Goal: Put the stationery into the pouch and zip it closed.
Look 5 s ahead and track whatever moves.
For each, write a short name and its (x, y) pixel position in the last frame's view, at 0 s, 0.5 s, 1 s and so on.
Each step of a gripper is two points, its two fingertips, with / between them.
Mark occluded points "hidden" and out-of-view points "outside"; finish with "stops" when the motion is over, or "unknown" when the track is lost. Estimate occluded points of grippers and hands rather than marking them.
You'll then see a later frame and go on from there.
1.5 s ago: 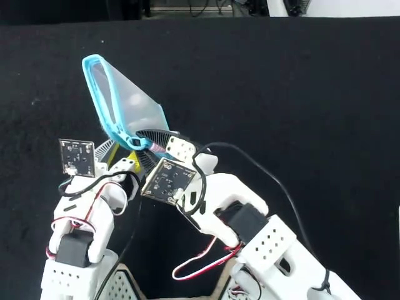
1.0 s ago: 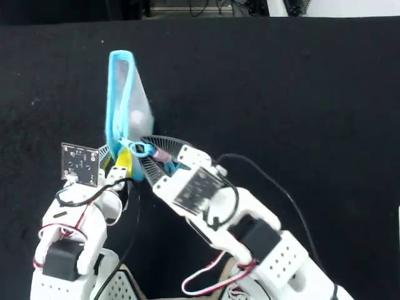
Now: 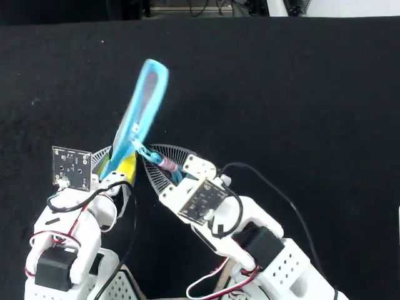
right gripper: (143, 150)/(147, 145) (143, 151)/(148, 145) (144, 151)/(148, 146) (144, 152)/(149, 146) (142, 155)/(146, 149) (134, 178)/(141, 156) (134, 174)/(143, 154) (132, 171)/(141, 151) (131, 169)/(140, 149) (134, 165)/(145, 146) (140, 159)/(152, 140)

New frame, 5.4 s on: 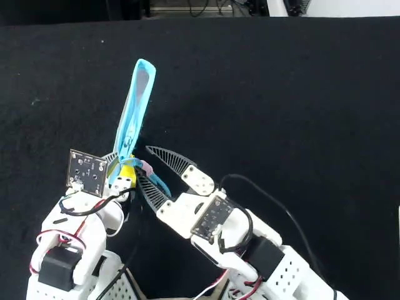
translucent blue zip pouch: (131, 121) (131, 121) (134, 126) (132, 126) (131, 126) (133, 126) (134, 126) (141, 129) (144, 132) (146, 135) (146, 138)
left gripper: (126, 151)/(132, 154) (126, 151)/(132, 154) (131, 156)/(136, 159) (130, 156)/(135, 159) (128, 156)/(133, 159) (132, 155)/(137, 158) (133, 154)/(138, 157) (140, 156)/(145, 160) (144, 158)/(148, 162) stops
right gripper: (134, 166)/(146, 146) (132, 171)/(141, 152) (133, 171)/(142, 152) (131, 168)/(141, 150) (130, 167)/(135, 157) (139, 160)/(145, 152) (157, 150)/(163, 143) (178, 135)/(183, 128) (188, 118)/(194, 111) (199, 101)/(204, 96) (216, 88)/(221, 83)

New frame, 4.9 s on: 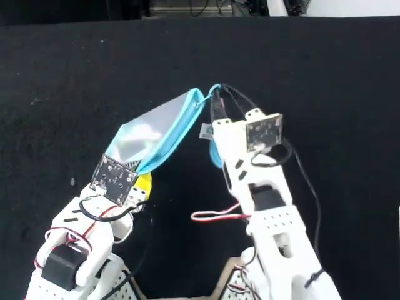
translucent blue zip pouch: (148, 137) (139, 141) (139, 142) (138, 140) (136, 138) (121, 119) (95, 103) (64, 100) (109, 112) (141, 144) (153, 162)
left gripper: (146, 159)/(151, 163) (147, 159)/(151, 163) (145, 160)/(150, 163) (144, 160)/(149, 163) (143, 159)/(148, 163) (120, 142)/(125, 145) (89, 127)/(95, 128) (63, 103)/(71, 105) (129, 86)/(136, 89) (159, 109)/(175, 113) (120, 129)/(144, 133)
right gripper: (216, 88)/(222, 84) (214, 86)/(219, 82) (215, 92)/(221, 88) (219, 96)/(246, 93) (226, 99)/(267, 96) (226, 103)/(246, 102) (206, 119)/(211, 117) (196, 123)/(202, 121) stops

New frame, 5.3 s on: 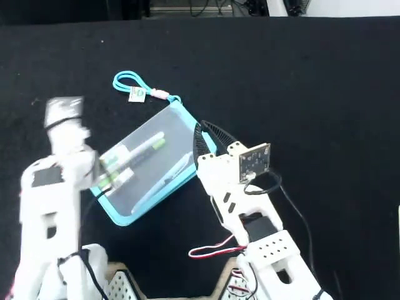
translucent blue zip pouch: (152, 162) (159, 156) (166, 151) (167, 148) stops
left gripper: (80, 156)/(97, 161) (94, 168)/(107, 171) (107, 180)/(117, 182) (104, 189)/(114, 191) (93, 198)/(102, 199) (92, 200)/(100, 200) (89, 202)/(96, 202) (87, 205)/(93, 205) (95, 208)/(101, 209) stops
right gripper: (197, 122)/(202, 120) (197, 122)/(202, 120) (197, 122)/(202, 121) (197, 122)/(202, 121) (197, 122)/(202, 121) (197, 122)/(202, 121) (197, 122)/(202, 121) (197, 123)/(202, 121) (197, 123)/(202, 121) (256, 130)/(262, 125) (255, 172)/(261, 170)

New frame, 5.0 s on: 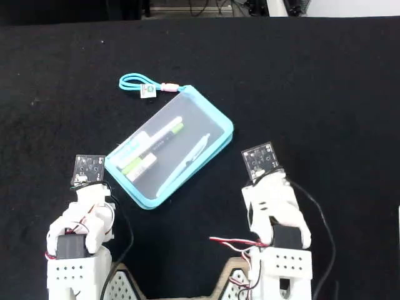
right gripper: (255, 172)/(261, 170) (259, 193)/(265, 191) (264, 202)/(270, 201) (267, 205)/(274, 205) stops

